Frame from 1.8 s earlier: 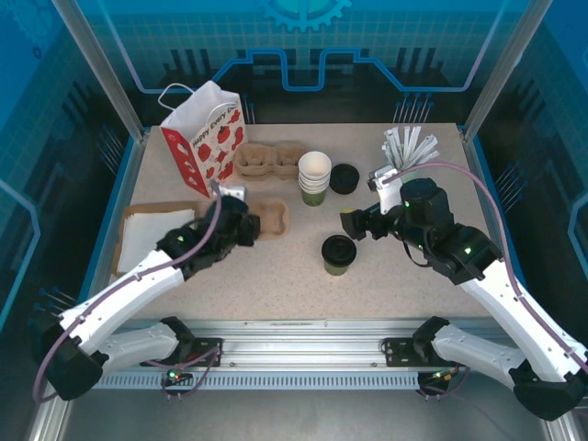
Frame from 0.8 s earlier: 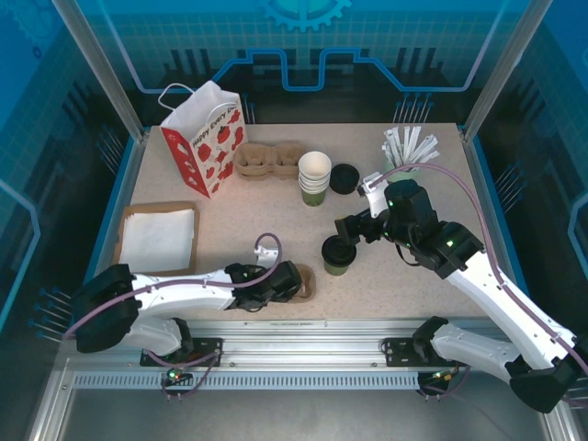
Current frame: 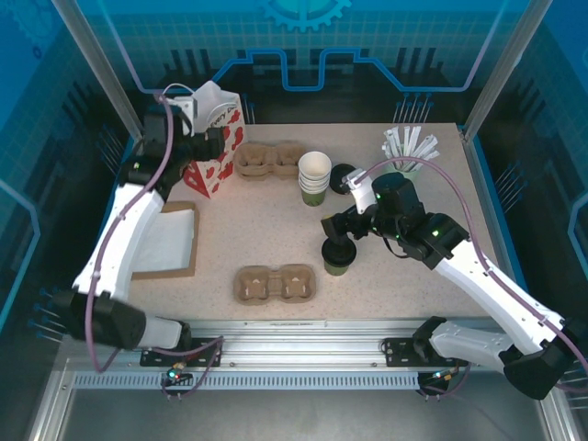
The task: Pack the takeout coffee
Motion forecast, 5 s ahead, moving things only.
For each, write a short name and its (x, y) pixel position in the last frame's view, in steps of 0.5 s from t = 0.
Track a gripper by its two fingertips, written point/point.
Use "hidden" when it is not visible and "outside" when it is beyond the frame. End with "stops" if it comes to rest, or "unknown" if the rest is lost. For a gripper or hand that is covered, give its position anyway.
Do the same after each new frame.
red and white paper bag: (205, 139) (205, 139) (205, 138) (201, 129) (192, 106) (221, 146) (247, 176) (262, 191) (261, 194) (254, 192) (254, 192)
robot's left gripper: (181, 135)/(215, 134) (188, 124)/(212, 129) (201, 127)/(211, 131) (205, 124)/(205, 124) (181, 88)/(182, 88) (218, 151)/(218, 151) (235, 188)/(235, 188) (253, 194)/(253, 195) (251, 185)/(258, 199) (233, 176)/(253, 198) (282, 264)/(286, 290)
robot's right gripper: (326, 218)/(354, 199) (324, 220)/(352, 201) (324, 220)/(351, 201) (324, 219)/(352, 201) (326, 218)/(355, 199) (336, 214)/(366, 192) (339, 219)/(369, 199) (339, 221)/(369, 200) (338, 222)/(368, 202) (331, 223)/(359, 203) (329, 222)/(358, 203)

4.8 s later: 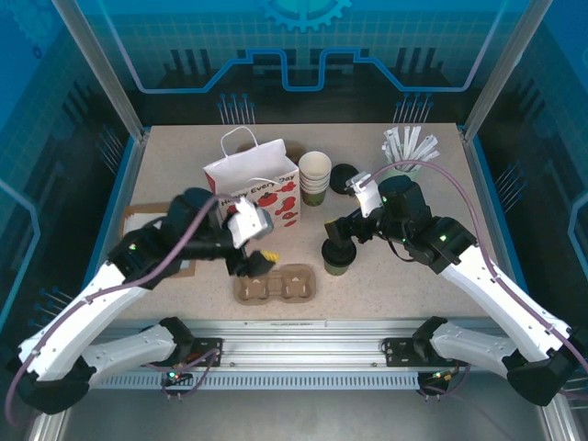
brown pulp cup carrier: (275, 284) (275, 284) (275, 284) (275, 284) (275, 284) (275, 284) (275, 284) (275, 284) (274, 284) (276, 272) (279, 251)
robot's left gripper: (270, 231)/(279, 257) (274, 277)/(276, 302) (275, 270)/(276, 289) (275, 273)/(275, 289) (275, 273)/(274, 289) (277, 275)/(276, 290) (278, 276)/(276, 291) (277, 276)/(276, 291) (276, 277)/(275, 292) (276, 279)/(274, 291) (269, 276)/(269, 286)

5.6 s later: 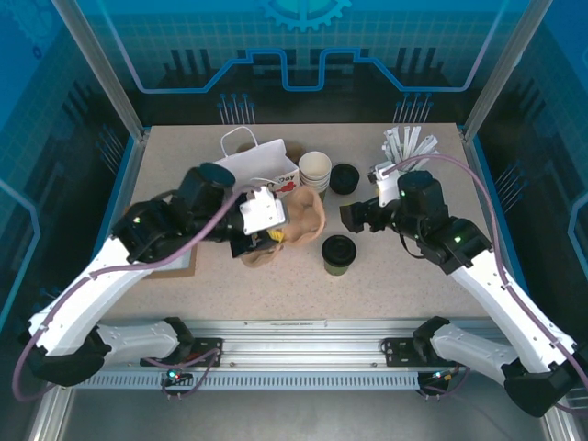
brown pulp cup carrier: (282, 227) (264, 183) (245, 138) (241, 124) (246, 130) (247, 139) (247, 145) (247, 150) (246, 156) stops
robot's left gripper: (279, 222)/(282, 234) (260, 140)/(267, 152) (230, 115)/(238, 125) (231, 123)/(239, 131) (240, 128)/(247, 136) (243, 136)/(248, 144) (241, 145)/(246, 153) (239, 150)/(244, 158) (244, 154)/(248, 162) (248, 143)/(252, 151) (247, 148)/(251, 154)
robot's right gripper: (345, 206)/(376, 192) (327, 192)/(357, 179) (288, 159)/(308, 152) (279, 157)/(289, 154) (285, 157)/(288, 156) stops

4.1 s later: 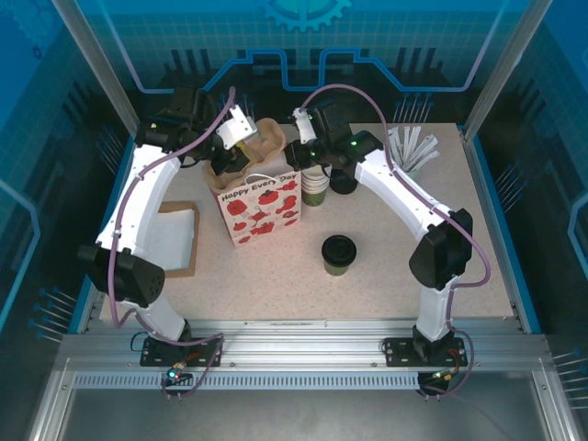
brown pulp cup carrier: (246, 157) (247, 157) (247, 158) (247, 158) (247, 162) (248, 165) (248, 169) (248, 173) (249, 176) (251, 181) (252, 188)
robot's left gripper: (244, 153)/(249, 160) (249, 142)/(253, 149) (246, 148)/(250, 155) (244, 154)/(248, 160) (241, 157)/(245, 163) (245, 164)/(249, 170) (245, 169)/(249, 175) (248, 173)/(252, 179) (248, 175)/(252, 182) (252, 180)/(257, 188) (253, 186)/(258, 194)
robot's right gripper: (287, 155)/(290, 155) (285, 156)/(287, 155) (284, 156)/(287, 155) (284, 155)/(287, 154) (285, 155)/(289, 154) (288, 153)/(292, 152) (289, 152)/(293, 151) (289, 152)/(293, 151) (284, 152)/(296, 151) (301, 141)/(319, 137) (312, 164)/(331, 159)

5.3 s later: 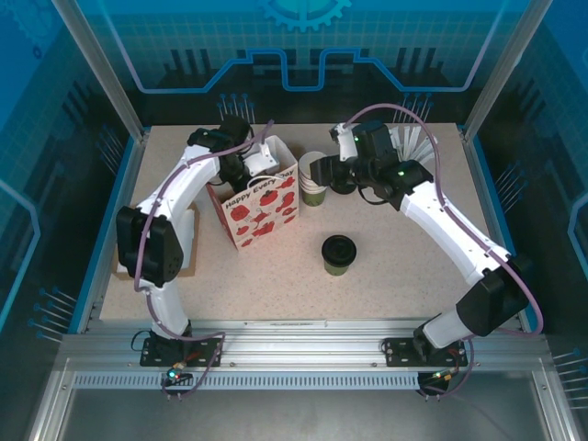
robot's left gripper: (254, 188)/(260, 197) (254, 197)/(262, 207) (256, 201)/(264, 211) (259, 209)/(267, 220) (258, 211)/(268, 224) (255, 200)/(269, 216) (254, 186)/(268, 203) (248, 156)/(265, 174) (239, 137)/(261, 150) (248, 174)/(267, 193) (262, 180)/(270, 189)
robot's right gripper: (313, 168)/(332, 164) (315, 173)/(334, 168) (317, 177)/(335, 173) (317, 179)/(336, 175) (317, 179)/(336, 175) (317, 178)/(336, 175) (319, 179)/(337, 175) (319, 181)/(338, 176) (321, 185)/(340, 179) (323, 192)/(342, 185) (323, 193)/(342, 186)

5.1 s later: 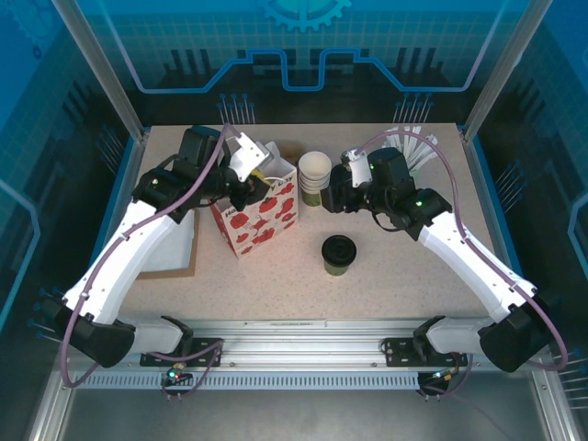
green coffee cup with black lid: (338, 255) (338, 255) (338, 255) (336, 256) (332, 256) (328, 256) (337, 255) (340, 255) (331, 260) (323, 265) (316, 269)
robot's left gripper: (264, 179)/(269, 186) (271, 178)/(272, 180) (259, 164)/(277, 181) (287, 204)/(301, 218) (282, 242)/(298, 253) (278, 241)/(294, 252) (284, 246)/(300, 257) (306, 244)/(325, 260) (304, 240)/(323, 256) (295, 237)/(315, 252) (287, 242)/(307, 257)
robot's right gripper: (323, 193)/(342, 186) (323, 197)/(343, 191) (337, 229)/(359, 224) (335, 244)/(352, 244) (327, 247)/(343, 248) (331, 244)/(345, 243) (344, 242)/(358, 244) (348, 240)/(362, 243) (344, 248)/(354, 251) (331, 253)/(340, 255) (320, 258)/(331, 260)

